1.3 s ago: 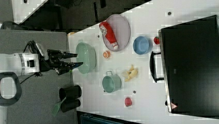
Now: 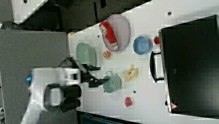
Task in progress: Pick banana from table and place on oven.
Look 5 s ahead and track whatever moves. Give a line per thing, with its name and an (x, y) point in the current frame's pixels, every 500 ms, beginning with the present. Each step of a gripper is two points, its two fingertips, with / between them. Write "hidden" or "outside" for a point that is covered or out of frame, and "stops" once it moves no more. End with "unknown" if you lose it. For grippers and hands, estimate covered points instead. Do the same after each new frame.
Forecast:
peeled yellow plush banana: (131, 74) (131, 74) (131, 74) (124, 72) (113, 70) (102, 68) (112, 68) (129, 69) (153, 73) (179, 78) (190, 81)
black robot gripper: (101, 68)/(109, 80) (110, 68)/(118, 78) (120, 67)/(128, 77) (118, 67)/(125, 75) (109, 67)/(114, 72) (100, 67)/(103, 70) (109, 67)/(112, 70) (126, 67)/(129, 71) (150, 69)/(154, 73) (176, 73)/(181, 76) (154, 71)/(160, 77)

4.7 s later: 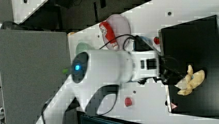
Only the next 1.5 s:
black robot gripper: (187, 74)/(193, 77) (127, 68)/(135, 77) (71, 63)/(80, 78) (61, 72)/(67, 88)

